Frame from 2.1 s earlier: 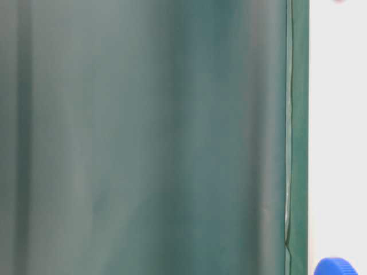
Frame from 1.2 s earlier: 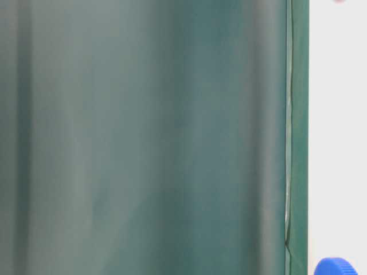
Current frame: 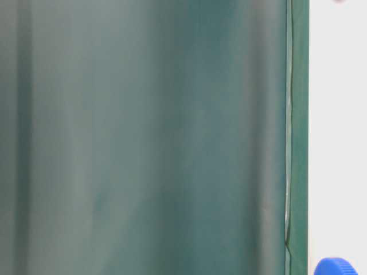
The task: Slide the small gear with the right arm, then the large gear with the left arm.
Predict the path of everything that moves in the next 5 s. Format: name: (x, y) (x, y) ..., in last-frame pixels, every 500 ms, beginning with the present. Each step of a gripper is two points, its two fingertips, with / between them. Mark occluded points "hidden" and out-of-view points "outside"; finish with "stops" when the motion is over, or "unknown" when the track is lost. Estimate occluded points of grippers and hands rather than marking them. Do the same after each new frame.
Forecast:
small blue gear: hidden hidden hidden hidden (335, 1) (335, 2) (335, 3) (335, 4) (334, 13) (336, 57) (338, 101)

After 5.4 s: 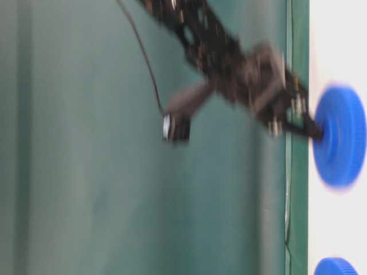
small blue gear: (339, 136) (341, 178) (343, 219) (344, 170) (344, 94) (343, 15) hidden hidden hidden hidden hidden
right gripper: (323, 133)/(321, 137) (324, 176)/(322, 181) (324, 220)/(322, 224) (326, 169)/(324, 174) (327, 120)/(326, 125) outside outside outside outside outside outside

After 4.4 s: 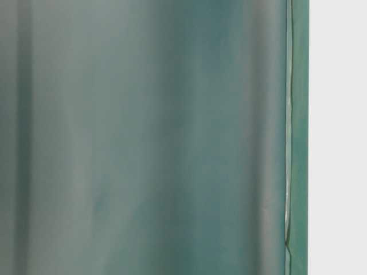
large blue gear: hidden hidden hidden hidden hidden hidden (331, 262) (338, 172) (336, 44) (337, 37) (339, 70)
left gripper: outside outside outside outside outside outside outside (319, 169)/(320, 174) (317, 37)/(318, 41) (317, 28)/(319, 33) (320, 65)/(321, 70)

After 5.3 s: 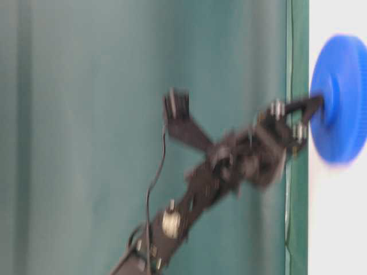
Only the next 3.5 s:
large blue gear: (341, 99) (337, 215) (336, 254) (335, 262) stops
left gripper: (322, 97)/(323, 102) (318, 226)/(320, 229) outside outside outside outside outside outside

